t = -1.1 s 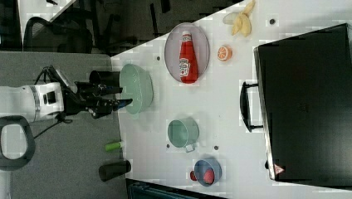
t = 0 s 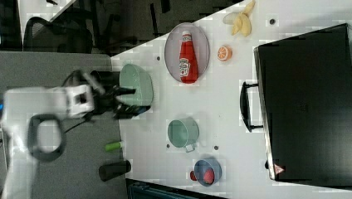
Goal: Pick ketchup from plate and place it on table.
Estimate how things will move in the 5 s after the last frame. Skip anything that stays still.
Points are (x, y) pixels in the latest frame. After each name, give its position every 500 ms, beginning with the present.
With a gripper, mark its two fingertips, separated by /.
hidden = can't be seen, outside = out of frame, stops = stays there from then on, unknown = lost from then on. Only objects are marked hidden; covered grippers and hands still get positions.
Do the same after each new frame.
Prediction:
red ketchup bottle: (188, 59) (188, 59) (188, 59) (188, 59) (188, 57) (188, 55) (187, 54) (179, 71) (172, 90) (167, 108) (192, 115)
black robot gripper: (135, 91)/(150, 108) (151, 81)/(164, 94) (167, 72)/(177, 81) (184, 63)/(191, 67) (187, 60)/(194, 64) (191, 58)/(198, 61) (191, 57)/(198, 60) (184, 76)/(191, 78) (177, 96)/(185, 97) (172, 115)/(180, 116) (197, 123)/(205, 124)

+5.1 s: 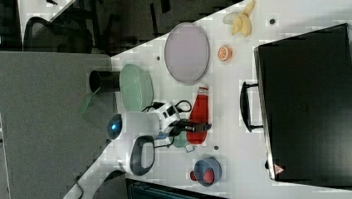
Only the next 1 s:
red ketchup bottle: (199, 117) (207, 116) (215, 116)
black robot gripper: (203, 125)/(211, 126) (185, 116)/(197, 123) (167, 108)/(183, 121)

